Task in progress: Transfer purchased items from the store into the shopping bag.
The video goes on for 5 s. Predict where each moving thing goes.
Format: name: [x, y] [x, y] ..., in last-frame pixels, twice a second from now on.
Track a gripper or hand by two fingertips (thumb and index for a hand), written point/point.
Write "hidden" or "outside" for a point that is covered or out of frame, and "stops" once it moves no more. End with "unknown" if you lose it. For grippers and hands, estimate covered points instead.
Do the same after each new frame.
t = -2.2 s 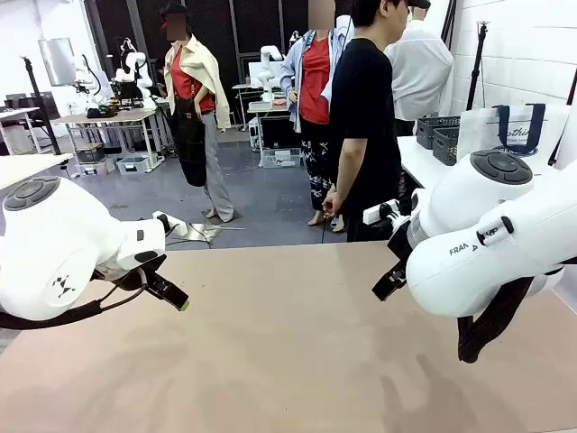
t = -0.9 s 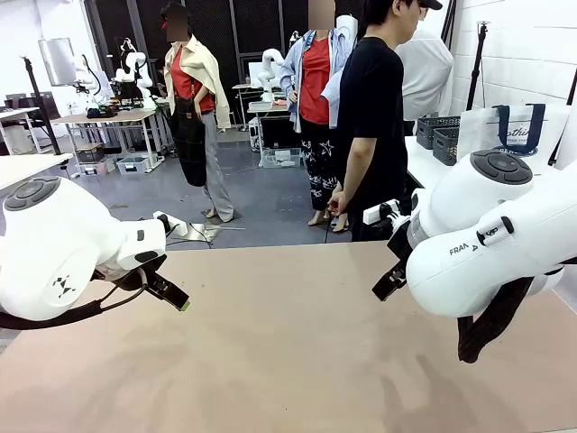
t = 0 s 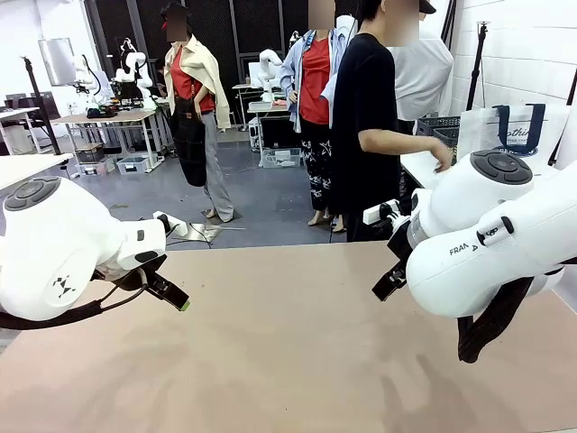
translucent white shopping bag with navy handles: [512, 144] [511, 145] [507, 146] [476, 138] [446, 131] [410, 133] [352, 178] [328, 218] [311, 256] stops
hand on the left: [444, 164]/[438, 171] [465, 144]/[466, 153] [465, 143]/[472, 152] [435, 140]/[444, 146] [405, 137]/[416, 141] [372, 140]/[383, 144] [327, 162]/[328, 176] [306, 187]/[304, 203] [290, 214]/[287, 229] [287, 220]/[283, 233] [283, 225]/[279, 236]
hand on the right: outside outside outside outside outside outside [363, 165]/[365, 179] [354, 209]/[358, 222] [343, 264]/[349, 275] outside outside

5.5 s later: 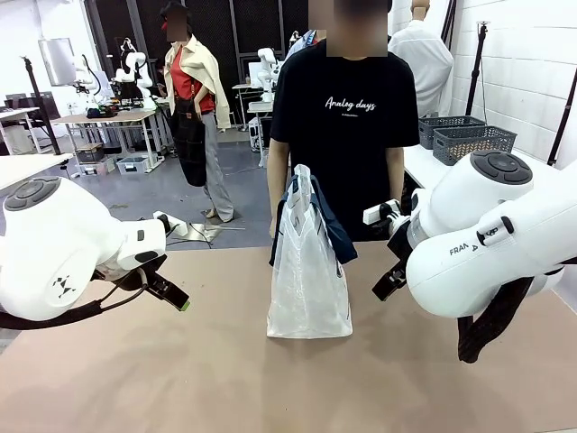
dark gray plastic basket: [474, 145] [474, 145] [474, 145] [474, 145] [474, 145] [474, 145] [474, 145] [475, 145] [476, 145] [489, 138] [505, 134]
hand on the left: [279, 231]/[275, 240] [281, 232]/[278, 242] outside [354, 232]/[348, 241] [408, 232]/[395, 236] [415, 227]/[402, 233] [414, 217]/[406, 227] [411, 215]/[404, 227] [408, 215]/[401, 227] [401, 218]/[394, 230] [390, 224]/[382, 235]
hand on the right: outside outside [362, 177]/[360, 186] outside outside outside outside [447, 133]/[443, 151] [447, 132]/[445, 149] [455, 127]/[453, 145] [466, 123]/[463, 142]
robot's left gripper: [185, 309]/[157, 291] [185, 309]/[157, 291] [185, 309]/[157, 291] [203, 297]/[175, 283] [214, 248]/[186, 239] [227, 230]/[197, 223] [241, 218]/[204, 219] [264, 192]/[225, 199] [277, 193]/[235, 206] [296, 195]/[254, 209] [300, 191]/[260, 207]
robot's right gripper: [409, 276]/[379, 298] [409, 276]/[379, 298] [409, 277]/[379, 298] [410, 259]/[378, 278] [395, 202]/[362, 216] [386, 181]/[353, 195] [371, 193]/[332, 198] [354, 169]/[312, 174] [351, 177]/[309, 181] [352, 188]/[310, 190] [349, 186]/[308, 183]

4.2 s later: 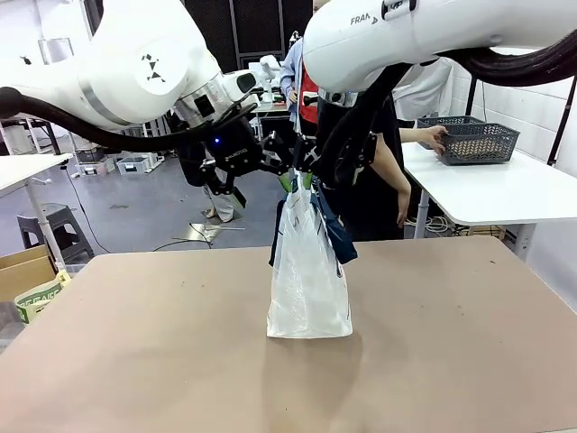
translucent white shopping bag with navy handles: [310, 258] [310, 258] [310, 258] [310, 258] [310, 258] [308, 258] [302, 255] [296, 250] [288, 250] stops
dark gray plastic basket: [478, 144] [496, 134] [509, 142] [520, 161] [512, 201] [497, 242] [487, 265] [479, 281] stops
brown spiral notebook: hidden [504, 135] [510, 147] [519, 166] [513, 209] [495, 251] [481, 272] [472, 287] [472, 287] [472, 288] [441, 241]
hand on the left: [407, 215]/[400, 227] [398, 220]/[390, 232] [383, 227]/[376, 236] [365, 233]/[358, 240] outside [356, 234]/[349, 237] outside outside [411, 174]/[414, 187] [417, 199]/[421, 214] [406, 184]/[410, 202]
hand on the right: [448, 132]/[445, 149] [460, 124]/[458, 142] [468, 127]/[464, 145] [474, 137]/[468, 154] [467, 162]/[470, 176] [454, 188]/[465, 201] [442, 205]/[456, 218] [430, 219]/[447, 231] [429, 183]/[457, 212] [463, 263]/[496, 272] [460, 265]/[491, 274]
robot's left gripper: [289, 192]/[247, 206] [298, 193]/[257, 208] [301, 193]/[261, 209] [298, 201]/[259, 216] [292, 210]/[255, 223] [287, 216]/[265, 223] [275, 219]/[272, 220] [247, 217]/[246, 217] [225, 226]/[224, 226] stops
robot's right gripper: [350, 184]/[308, 188] [352, 188]/[310, 187] [348, 186]/[307, 183] [344, 196]/[303, 193] [341, 206]/[300, 205] [324, 217]/[305, 216] [317, 216]/[316, 216] [343, 209]/[342, 209] [351, 209]/[350, 209] [351, 216]/[350, 216] [350, 217]/[349, 217]

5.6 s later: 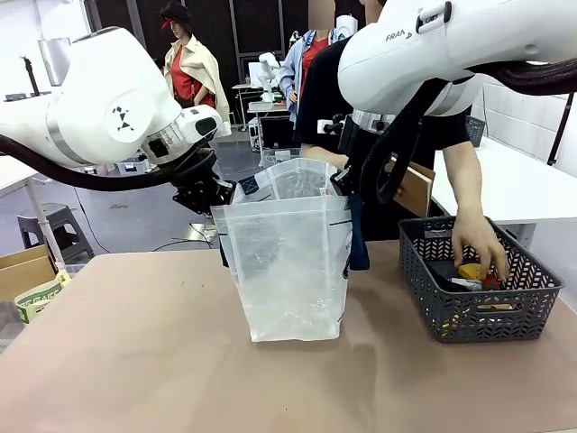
brown spiral notebook: [404, 185] [396, 184] [393, 185] [394, 187] [396, 188] [395, 186] [392, 184] [380, 170] [330, 112] [294, 152] [292, 205]
yellow utility knife with black end: [456, 320] [456, 320] [457, 317] [466, 298] [480, 269] [485, 268] [489, 275] [491, 259] [488, 158] [457, 138] [429, 128]
black-handled tool: [450, 284] [450, 284] [450, 284] [451, 284] [454, 283] [455, 280] [457, 277] [460, 259] [472, 182] [444, 161] [424, 150]
small red and brown item: [490, 282] hidden hidden hidden hidden hidden hidden hidden [486, 271] stops
yellow and white correction tape: [496, 304] hidden hidden hidden [488, 289] [491, 294] [495, 301] [499, 307] stops
hand on the left: [393, 165]/[397, 187] [389, 165]/[393, 185] [388, 167]/[391, 186] [388, 168]/[392, 187] [389, 169]/[394, 188] [389, 170]/[396, 187] [388, 170]/[397, 187] [374, 158]/[385, 175] [305, 99]/[315, 115] [275, 137]/[263, 154] [272, 188]/[256, 198]
hand on the right: [457, 266]/[484, 277] [460, 290]/[491, 301] [465, 300]/[494, 311] [469, 284]/[495, 296] [472, 257]/[494, 270] [471, 257]/[494, 269] [470, 264]/[494, 273] [468, 252]/[492, 258] [466, 170]/[483, 169] [441, 151]/[456, 149] [426, 137]/[431, 139]

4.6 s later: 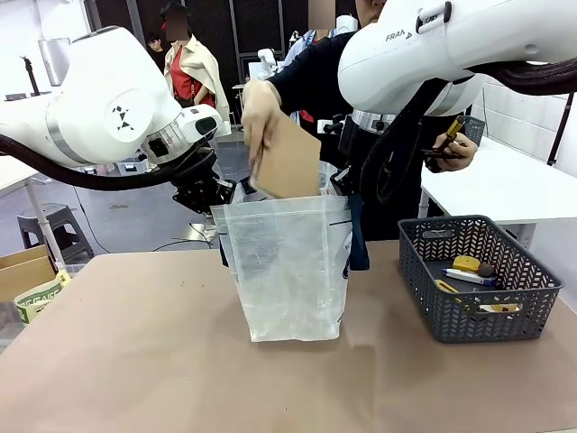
brown spiral notebook: [287, 161] [294, 216] [294, 293] stops
yellow utility knife with black end: [451, 133] [424, 127] hidden [282, 155] hidden hidden hidden hidden hidden hidden hidden
black-handled tool: [439, 157] [420, 148] hidden [292, 165] [301, 218] [310, 271] [316, 302] stops
slim yellow cutter: [452, 293] [452, 293] [452, 293] [452, 293] [452, 293] [452, 293] [452, 293] [454, 293] [456, 292] [425, 258] [372, 201]
hand on the left: [270, 144]/[252, 162] [272, 198]/[257, 207] [280, 155]/[268, 179] [258, 112]/[252, 134] outside outside outside outside [453, 285]/[449, 294] [424, 251]/[419, 262] [374, 196]/[369, 209]
hand on the right: [436, 147]/[451, 145] [424, 134]/[426, 138] outside [288, 147]/[294, 171] [350, 178]/[360, 195] [413, 209]/[426, 219] [451, 233]/[465, 239] [451, 246]/[463, 253] [452, 260]/[462, 267] outside outside

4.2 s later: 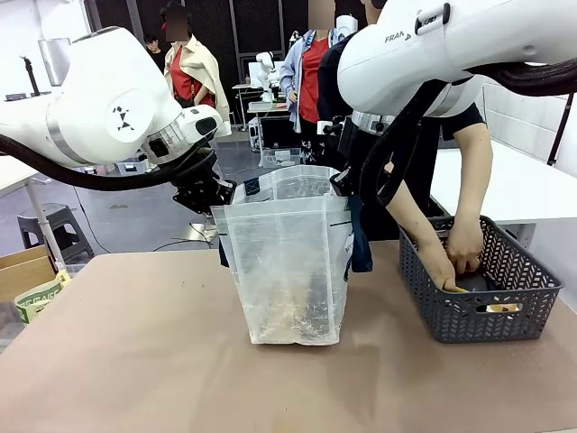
yellow tape measure: hidden hidden hidden [348, 114] hidden hidden [297, 290] stops
slim yellow cutter: [457, 292] [404, 235] [351, 178] [298, 121] [282, 175] [271, 237] [279, 307] stops
yellow and white correction tape: [500, 308] [500, 308] [499, 308] [499, 308] [499, 308] [499, 308] [499, 308] [499, 308] [499, 308] [499, 308] [495, 296]
hand on the left: [453, 285]/[449, 294] [404, 229]/[399, 241] [354, 173]/[349, 188] [304, 117]/[298, 134] [290, 163]/[280, 176] [280, 191]/[266, 203] [305, 166]/[291, 186] [411, 223]/[403, 241] [481, 270]/[478, 286] [497, 297]/[496, 312] [494, 290]/[494, 303]
hand on the right: [452, 265]/[462, 272] outside outside outside outside [292, 184]/[308, 196] [315, 153]/[324, 162] [408, 218]/[424, 229] [466, 258]/[487, 271] [471, 263]/[492, 275] [469, 261]/[483, 269]

